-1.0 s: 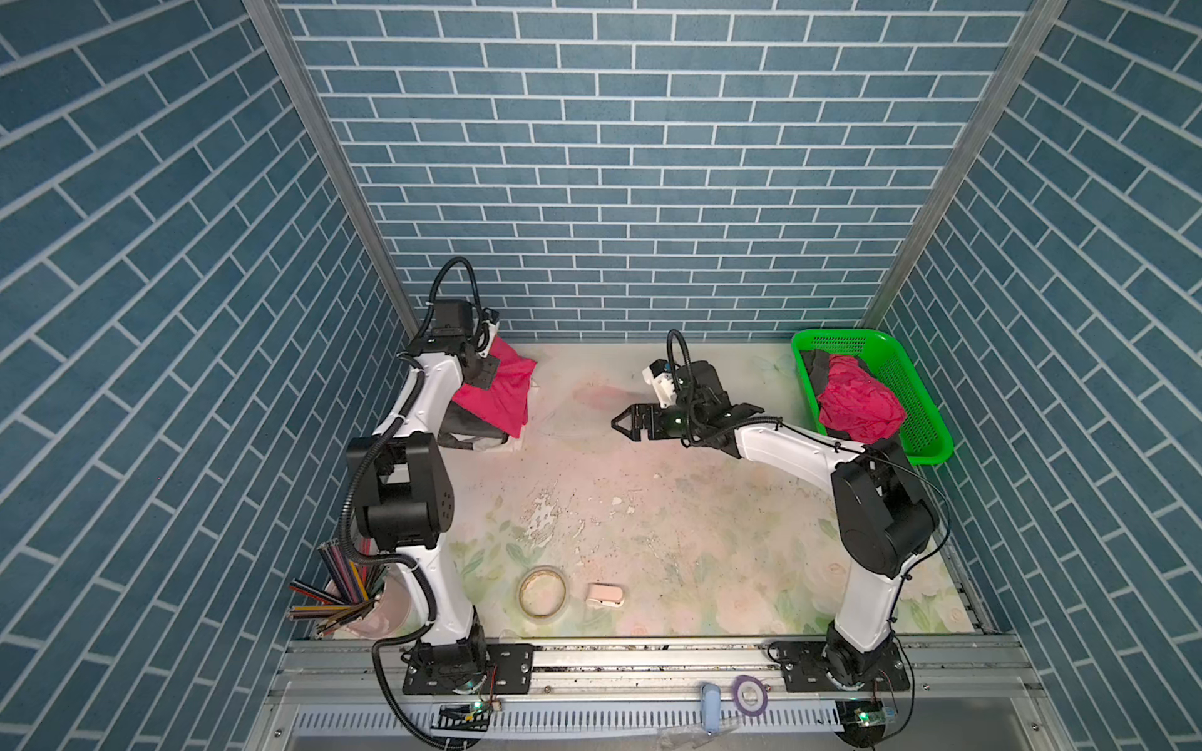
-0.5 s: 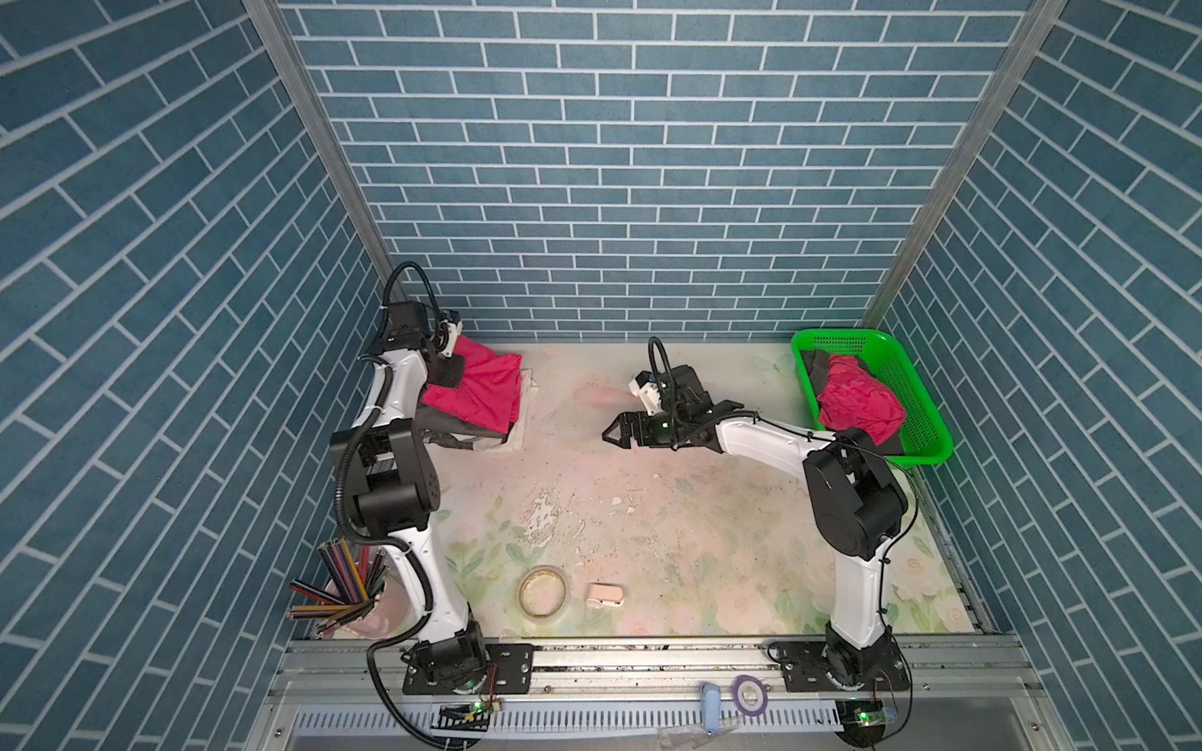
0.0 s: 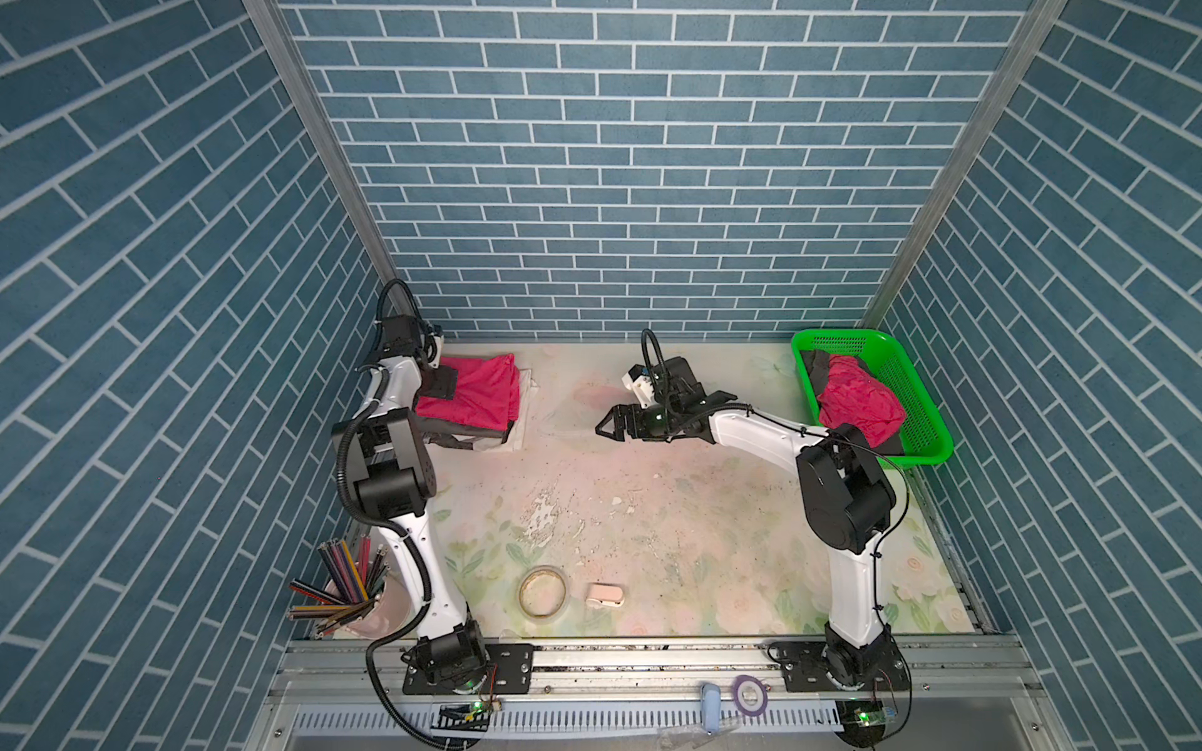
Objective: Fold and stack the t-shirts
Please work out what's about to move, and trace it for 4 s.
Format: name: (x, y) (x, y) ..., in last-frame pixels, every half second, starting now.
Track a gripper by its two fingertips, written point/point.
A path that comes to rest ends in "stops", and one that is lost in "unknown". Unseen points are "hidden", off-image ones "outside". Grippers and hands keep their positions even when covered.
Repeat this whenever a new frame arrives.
robot's left gripper: (419, 381)/(450, 385) (428, 339)/(465, 336) (465, 385)/(488, 372) (454, 391)/(473, 377) (441, 338)/(481, 334) (471, 430)/(511, 425) (458, 429)/(500, 422) (462, 445)/(503, 440) (472, 438)/(512, 437)
robot's right gripper: (596, 430)/(624, 432) (605, 439)/(634, 442) (630, 436)/(658, 440) (636, 439)/(664, 443) (743, 389)/(781, 401) (806, 432)/(853, 445) (811, 449)/(860, 461) (815, 444)/(864, 455) (812, 435)/(859, 445)

